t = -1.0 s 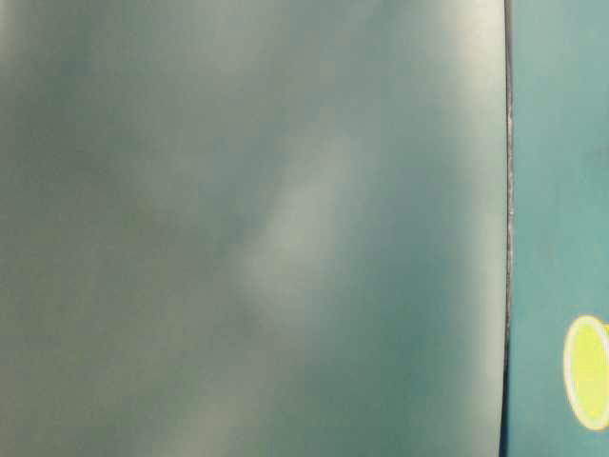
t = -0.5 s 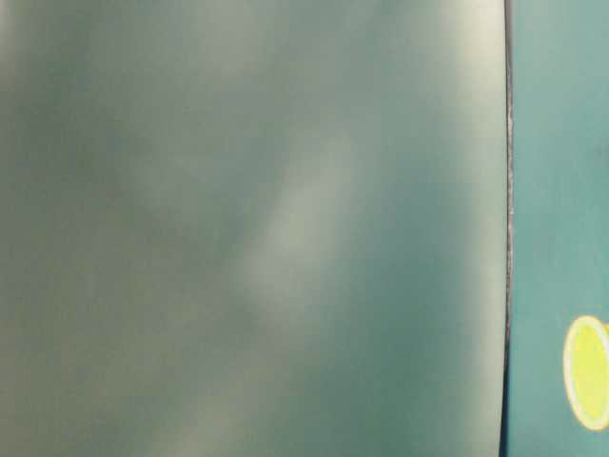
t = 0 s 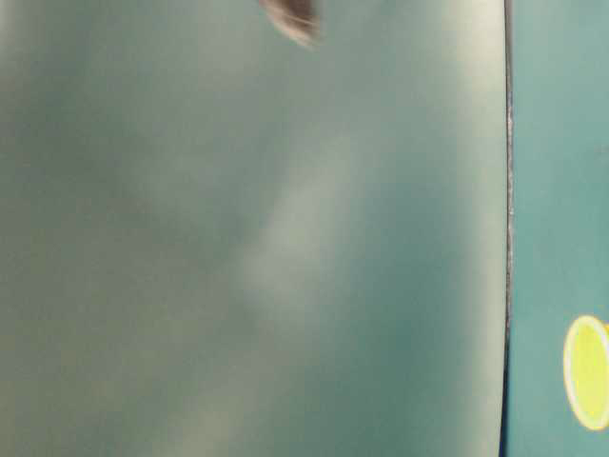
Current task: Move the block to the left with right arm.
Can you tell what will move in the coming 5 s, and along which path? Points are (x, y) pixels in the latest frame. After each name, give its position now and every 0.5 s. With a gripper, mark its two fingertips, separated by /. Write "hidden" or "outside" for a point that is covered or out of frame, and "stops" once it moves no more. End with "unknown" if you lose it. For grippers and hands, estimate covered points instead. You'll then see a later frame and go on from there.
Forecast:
black robot gripper: (316, 37)/(309, 46) (603, 87)/(582, 98) outside outside outside outside outside (332, 339)/(322, 343) outside outside outside

